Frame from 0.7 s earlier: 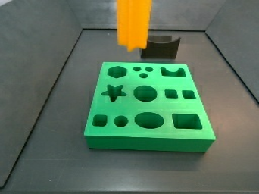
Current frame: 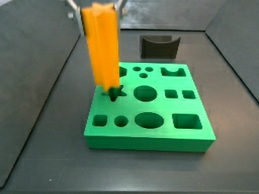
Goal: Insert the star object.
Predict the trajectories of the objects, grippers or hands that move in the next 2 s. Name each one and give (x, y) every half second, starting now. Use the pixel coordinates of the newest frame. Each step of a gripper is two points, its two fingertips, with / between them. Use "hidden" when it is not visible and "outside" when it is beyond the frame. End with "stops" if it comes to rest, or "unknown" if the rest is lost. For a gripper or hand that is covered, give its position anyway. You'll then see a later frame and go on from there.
orange star peg: (103, 48) (104, 57) (110, 58) (110, 64) (110, 70)
robot gripper: (83, 36)/(119, 32) (85, 45)/(119, 43) (92, 47)/(126, 44) (93, 55)/(126, 51) (94, 62)/(125, 58)

